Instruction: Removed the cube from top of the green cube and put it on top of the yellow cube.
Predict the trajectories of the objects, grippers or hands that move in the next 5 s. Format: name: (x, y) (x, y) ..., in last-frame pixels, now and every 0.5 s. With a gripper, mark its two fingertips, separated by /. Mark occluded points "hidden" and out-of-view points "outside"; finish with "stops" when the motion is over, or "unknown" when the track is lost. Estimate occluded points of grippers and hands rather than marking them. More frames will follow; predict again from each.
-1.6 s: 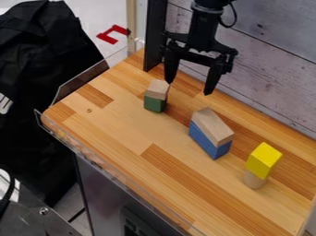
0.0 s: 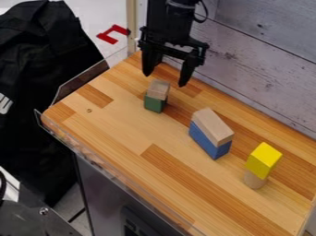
small square wooden block: (158, 90) (158, 90) (158, 90) (161, 79) (167, 61) (185, 61) (212, 74) (234, 107) (252, 127) (263, 144) (262, 146)
black robot gripper: (147, 76)/(181, 87) (139, 80)/(173, 89) (138, 86)/(171, 94) (143, 79)/(174, 87) (152, 64)/(179, 71) (170, 65)/(197, 73) (195, 78)/(224, 88) (216, 112)/(245, 125) (234, 130)/(262, 146) (244, 144)/(272, 162) (238, 144)/(273, 165)

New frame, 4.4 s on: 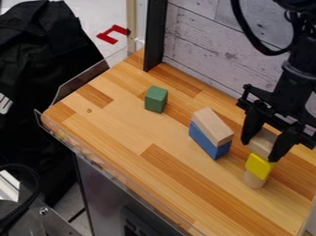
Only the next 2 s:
black robot gripper: (245, 144)/(272, 162) (239, 144)/(273, 165) (234, 143)/(274, 168) (203, 119)/(242, 139) (172, 95)/(210, 109)

